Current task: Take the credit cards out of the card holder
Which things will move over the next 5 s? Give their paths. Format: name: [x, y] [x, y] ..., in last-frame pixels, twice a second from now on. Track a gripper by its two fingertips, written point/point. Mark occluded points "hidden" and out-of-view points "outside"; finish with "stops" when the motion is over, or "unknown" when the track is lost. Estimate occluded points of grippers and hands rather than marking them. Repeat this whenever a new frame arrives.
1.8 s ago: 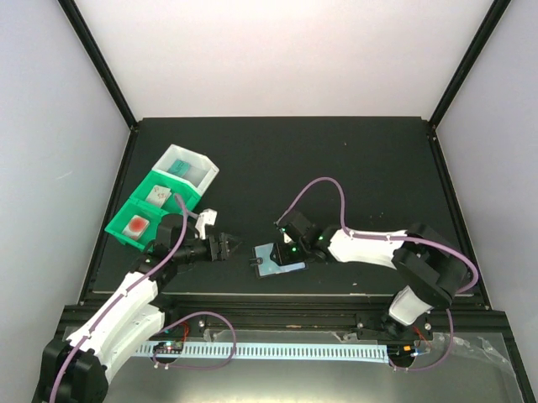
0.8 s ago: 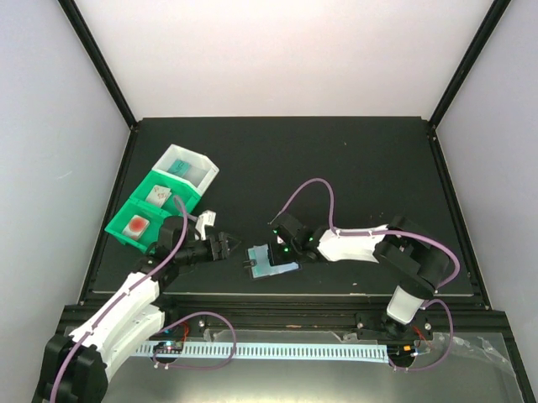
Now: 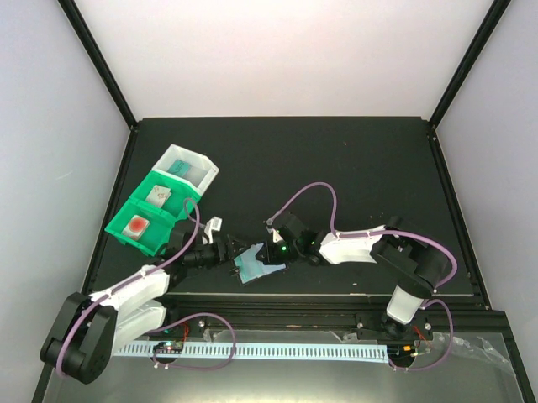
robot's left gripper: [237, 253]/[249, 246] [245, 256]/[251, 252] [249, 249]/[250, 248] [255, 242]/[255, 241] [260, 247]/[266, 245] [258, 245]/[265, 242] [238, 247]/[245, 244] [232, 255]/[236, 254] [235, 255]/[236, 254] stops
robot's right gripper: [257, 257]/[257, 257] [257, 257]/[258, 257] [265, 251]/[275, 250] [280, 255]/[287, 254] [281, 256]/[288, 254] [279, 254]/[285, 252] [261, 250]/[266, 249] [254, 255]/[260, 254] stops

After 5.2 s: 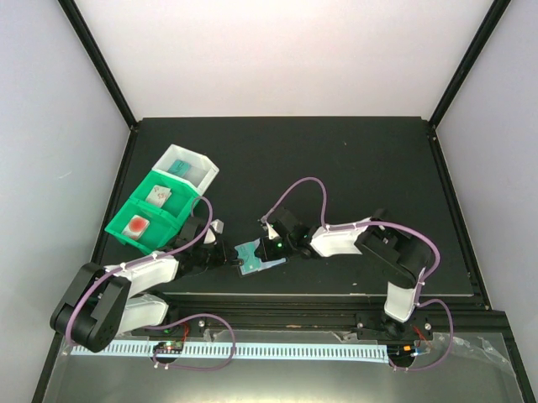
teal credit card: [249, 257] [253, 256] [259, 254] [264, 252] [266, 252] [266, 251] [267, 251] [271, 248] [271, 241] [269, 237] [265, 237]
robot's left gripper: [237, 254]/[237, 254] [237, 254]/[238, 254] [237, 254]/[238, 254] [237, 254]/[238, 253] [238, 251]/[244, 249] [252, 253]/[254, 253] [254, 254]/[255, 253] [254, 254]/[256, 253] [250, 246]/[260, 243] [254, 243]/[262, 240] [260, 237]/[260, 236]
robot's right gripper: [256, 254]/[256, 254] [261, 252]/[261, 252] [266, 250]/[266, 250] [271, 249]/[271, 249] [273, 249]/[273, 249] [272, 248]/[276, 248] [271, 248]/[272, 248] [275, 244]/[275, 244] [279, 237]/[279, 237] [274, 236]/[274, 236] [271, 233]/[272, 234]

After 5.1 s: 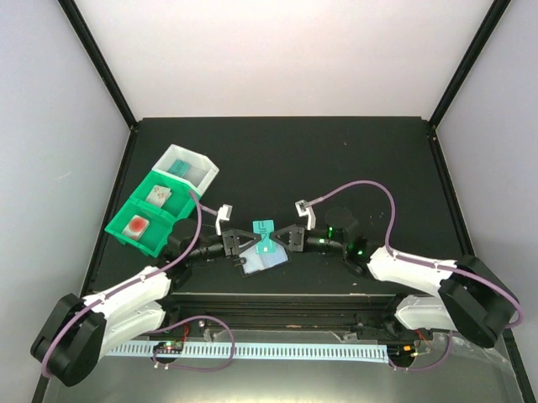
teal credit card: [264, 237] [266, 250] [266, 258] [266, 258] [261, 250] [255, 232] [253, 223] [254, 220] [253, 218] [251, 215] [239, 204]
robot's left gripper: [260, 238]/[260, 237] [261, 250]/[262, 250] [262, 257]/[262, 257] [261, 257]/[262, 258] [252, 241]/[256, 246] [244, 237]/[248, 236] [247, 236]/[248, 234] [247, 234]/[247, 233] [247, 233]/[247, 233] [246, 233]/[246, 233] [238, 219]/[238, 219]
robot's right gripper: [270, 235]/[273, 235] [271, 237]/[279, 228] [270, 249]/[277, 241] [270, 248]/[270, 248] [267, 240]/[267, 240] [264, 223]/[264, 223] [263, 215]/[263, 215] [266, 213]/[266, 213] [265, 211]/[265, 211] [265, 211]/[268, 216] [269, 215]/[280, 220]

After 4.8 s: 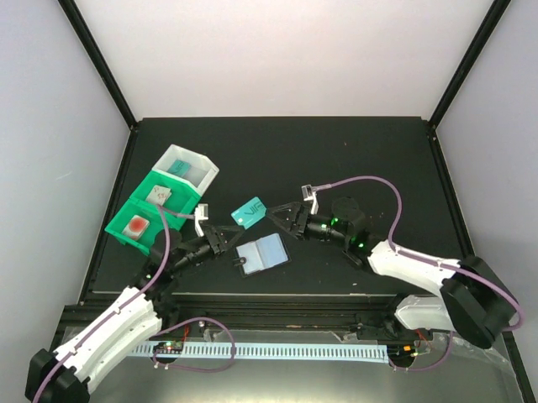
teal credit card: [249, 213] [220, 186] [194, 162] [185, 158] [182, 163] [178, 168] stops
robot's left gripper: [243, 228]/[243, 228] [219, 199]/[219, 199] [192, 173]/[192, 173] [184, 165]/[184, 165] [178, 166]/[178, 166] [176, 167]/[176, 166] [174, 167]/[176, 164] [169, 164]/[178, 155] [169, 156]/[190, 138] [190, 193]/[211, 186] [225, 214]/[242, 224]
robot's right gripper: [267, 211]/[276, 219] [276, 221]/[289, 222] [281, 230]/[297, 226] [285, 228]/[303, 222] [285, 231]/[304, 225] [286, 230]/[305, 223] [285, 230]/[305, 224] [285, 231]/[306, 225] [294, 234]/[318, 227] [309, 223]/[336, 219] [331, 203]/[359, 200]

